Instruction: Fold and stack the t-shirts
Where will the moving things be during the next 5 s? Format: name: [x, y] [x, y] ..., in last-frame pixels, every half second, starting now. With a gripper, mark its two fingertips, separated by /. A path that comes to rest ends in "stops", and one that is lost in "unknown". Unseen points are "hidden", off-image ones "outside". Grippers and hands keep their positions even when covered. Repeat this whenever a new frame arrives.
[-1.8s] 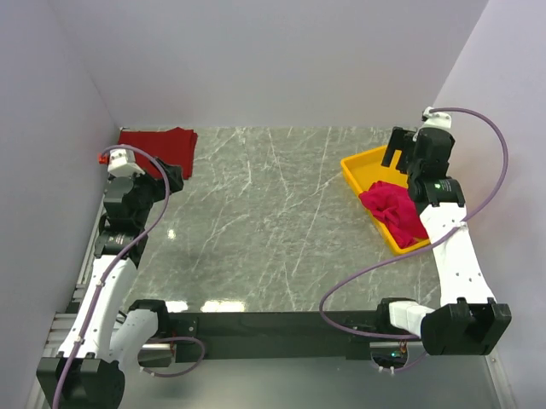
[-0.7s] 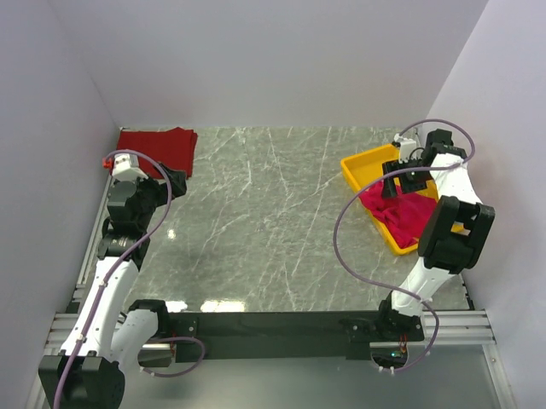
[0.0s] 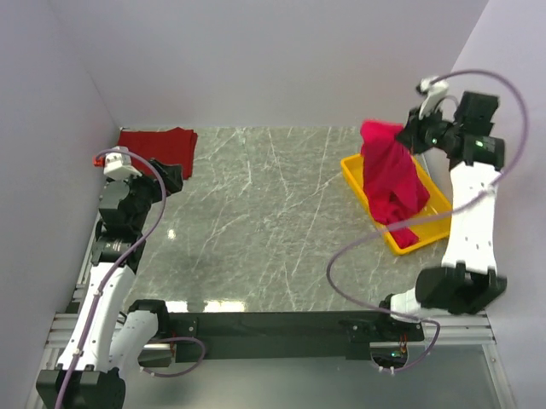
bright pink t-shirt: [393, 181] [353, 145] [359, 156] [315, 195] [267, 244] [265, 256] stops
yellow plastic bin: [402, 197] [402, 197] [402, 197] [402, 197] [402, 197] [402, 197] [402, 197] [407, 193] [412, 182] [410, 168] [409, 161]
robot's left gripper: [153, 175]/[179, 165] [147, 174]/[175, 164] [136, 172]/[165, 162] [130, 177]/[159, 166] [129, 180]/[159, 170] [136, 182]/[164, 172] [148, 178]/[175, 169] [147, 178]/[174, 169] [151, 179]/[178, 169] [154, 177]/[180, 167] [162, 172]/[187, 164]
robot's right gripper: [395, 137]/[395, 137] [384, 82]/[384, 82] [386, 32]/[386, 32] [331, 33]/[331, 33] [257, 183]/[264, 169] [333, 190]/[348, 175] [364, 209]/[383, 202] [375, 213]/[377, 213] [369, 180]/[371, 180] [373, 171]/[381, 170] [370, 171]/[391, 165]

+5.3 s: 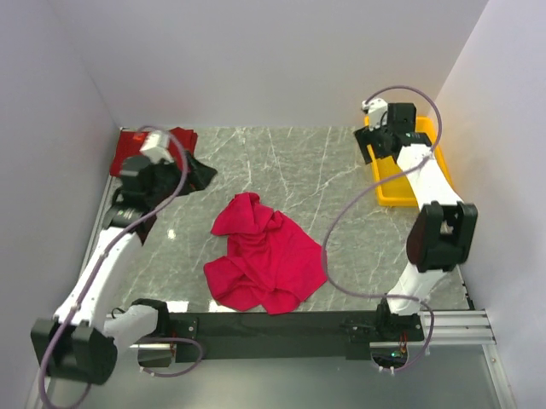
bright pink t-shirt: [265, 256] [265, 256] [265, 256] [265, 257] [265, 257] [263, 250] [262, 251] [263, 247] [268, 233] [291, 195] [306, 158]
robot's left gripper: [193, 175]/[216, 171] [252, 205]/[274, 217] [257, 220]/[269, 230] [263, 216]/[265, 218] [252, 199]/[252, 199] [225, 174]/[225, 174] [219, 178]/[219, 178] [217, 178]/[217, 178] [211, 172]/[211, 172] [240, 147]/[240, 147] [263, 142]/[263, 142]
robot's right gripper: [364, 156]/[385, 146] [329, 220]/[335, 204] [336, 219]/[345, 204] [335, 221]/[344, 207] [311, 240]/[319, 226] [298, 232]/[307, 219] [287, 219]/[293, 204] [284, 217]/[284, 215] [311, 177]/[311, 177] [348, 124]/[348, 124] [382, 28]/[382, 28]

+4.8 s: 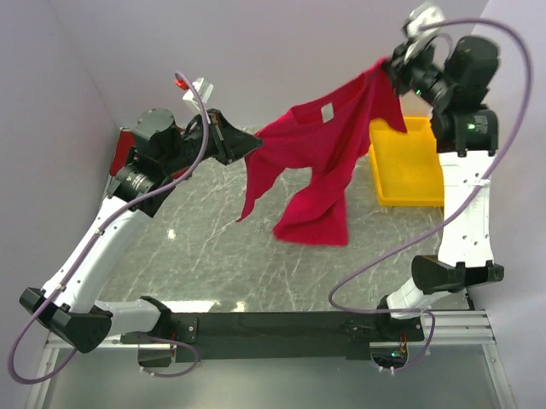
bright pink t-shirt: [322, 153] [273, 166] [256, 209] [243, 234] stops
robot's left gripper: [262, 140]/[262, 140] [219, 166]/[219, 166] [207, 240]/[207, 240] [179, 257]/[188, 241] [180, 224]/[201, 207] [183, 202]/[208, 206] [191, 205]/[204, 213] [197, 201]/[207, 208] [209, 198]/[219, 204] [218, 196]/[227, 202] [216, 194]/[223, 199]
robot's right gripper: [380, 61]/[380, 61] [288, 58]/[288, 58] [220, 170]/[220, 170] [184, 195]/[195, 178] [271, 174]/[282, 161] [306, 207]/[316, 196] [311, 208]/[321, 198] [313, 208]/[323, 199] stops

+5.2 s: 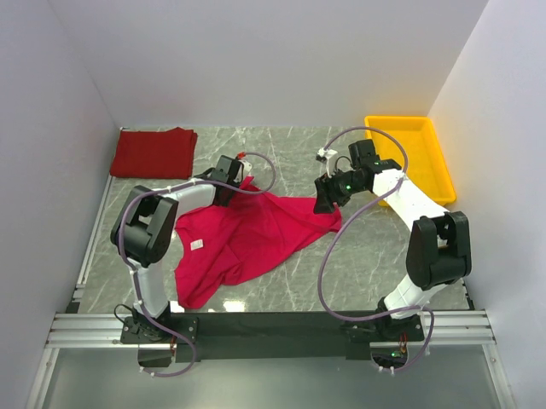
bright pink t-shirt: [246, 235] [245, 234] [245, 233] [244, 233] [243, 233] [240, 227] [237, 218] [236, 220] [237, 225] [239, 230] [239, 232]
robot's left gripper: [217, 196]/[221, 198] [219, 195]/[219, 195] [210, 181]/[210, 181] [202, 178]/[202, 178] [198, 177]/[198, 177] [179, 167]/[179, 167] [159, 157]/[159, 157] [161, 170]/[161, 170] [168, 188]/[168, 188] stops
robot's right gripper: [314, 211]/[323, 203] [317, 214]/[326, 205] [325, 223]/[333, 212] [327, 231]/[335, 220] [331, 226]/[333, 223] [333, 199]/[333, 199] [338, 166]/[338, 166] [323, 212]/[323, 212] [287, 233]/[293, 223] [289, 233]/[301, 222] [316, 264]/[324, 247]

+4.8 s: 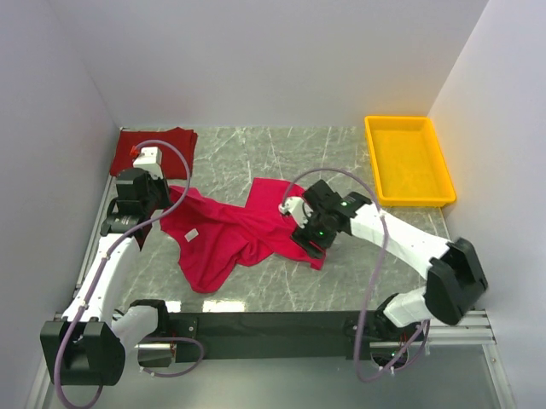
bright pink t-shirt: [239, 232] [239, 232] [238, 230] [235, 225] [231, 183] [248, 145] [236, 210] [234, 246] stops
robot's left gripper: [169, 189]/[169, 189] [170, 191]/[170, 191] [170, 192]/[170, 192] [161, 177]/[161, 177] [118, 131]/[118, 131] [28, 97]/[28, 97] [95, 107]/[95, 107] [160, 175]/[160, 175] [163, 180]/[163, 180] stops
robot's right gripper: [310, 257]/[319, 241] [314, 270]/[322, 254] [316, 261]/[316, 260] [334, 201]/[334, 201] [349, 135]/[349, 135] [427, 51]/[427, 51] [342, 131]/[342, 131] [314, 192]/[314, 192] [302, 176]/[312, 171] [307, 180]/[316, 172] [312, 177]/[320, 170]

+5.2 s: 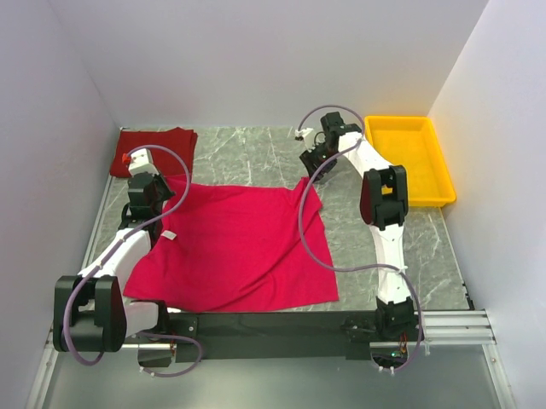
bright pink t-shirt: [233, 246] [233, 246] [233, 246] [233, 246] [240, 234] [249, 195] [252, 148] [269, 146] [266, 208] [254, 243] [255, 235]
robot's left gripper: [163, 179]/[163, 179] [163, 178]/[163, 178] [162, 178]/[162, 178] [162, 177]/[162, 177] [157, 173]/[157, 173] [138, 144]/[138, 144] [73, 94]/[73, 94] [1, 78]/[1, 78] [112, 107]/[112, 107] [169, 164]/[169, 164] [167, 158]/[167, 158]
robot's right gripper: [311, 182]/[318, 174] [303, 183]/[309, 176] [301, 185]/[307, 178] [304, 184]/[304, 184] [323, 168]/[323, 168] [341, 128]/[341, 128] [427, 40]/[427, 40] [491, 22]/[491, 22] [406, 105]/[406, 105] [348, 169]/[348, 169] [344, 156]/[344, 156]

